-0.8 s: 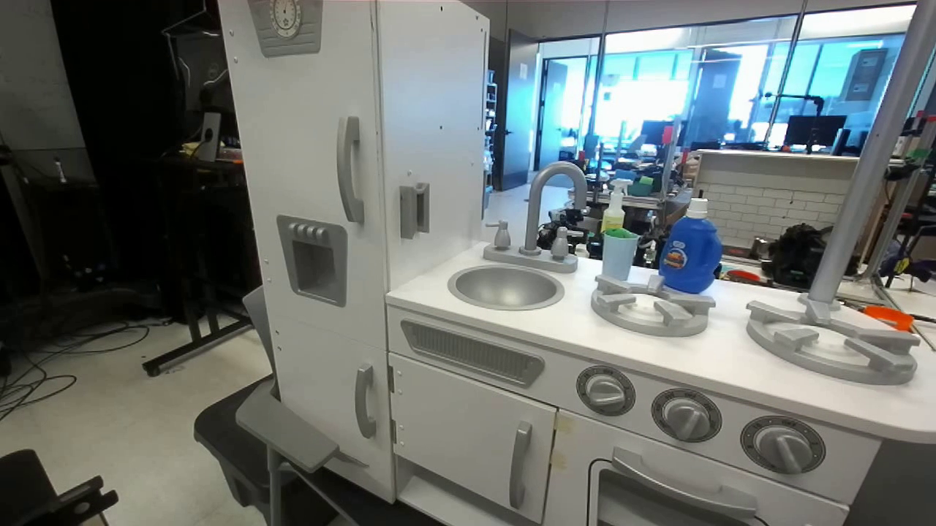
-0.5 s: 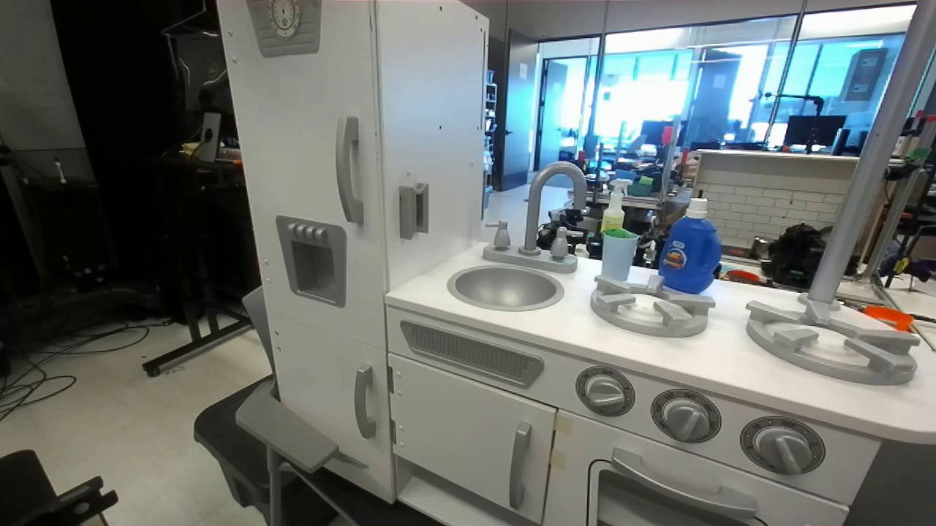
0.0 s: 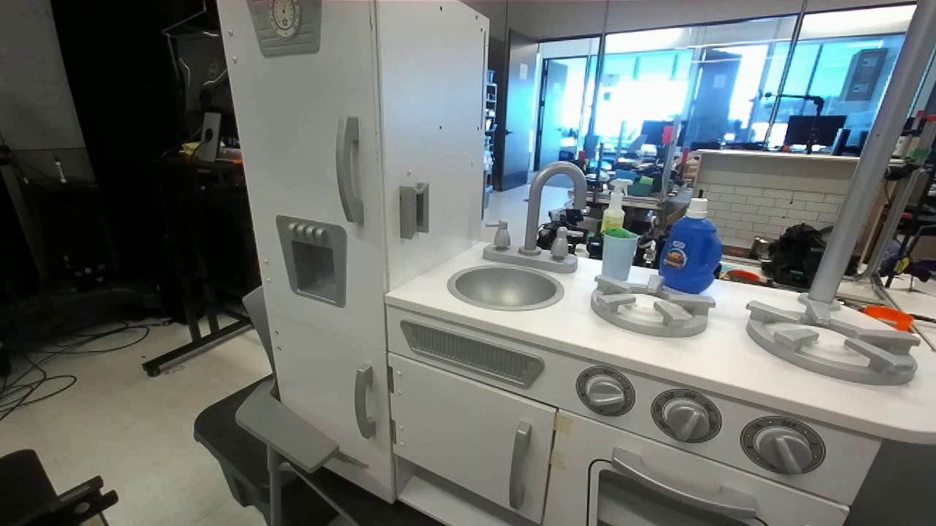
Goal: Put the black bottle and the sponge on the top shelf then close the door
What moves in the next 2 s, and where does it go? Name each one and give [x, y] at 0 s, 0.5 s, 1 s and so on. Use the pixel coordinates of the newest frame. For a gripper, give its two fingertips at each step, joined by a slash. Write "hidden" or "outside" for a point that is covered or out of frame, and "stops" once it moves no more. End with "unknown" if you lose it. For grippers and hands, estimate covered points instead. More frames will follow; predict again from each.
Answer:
gripper: outside [86, 23]/outside outside outside outside

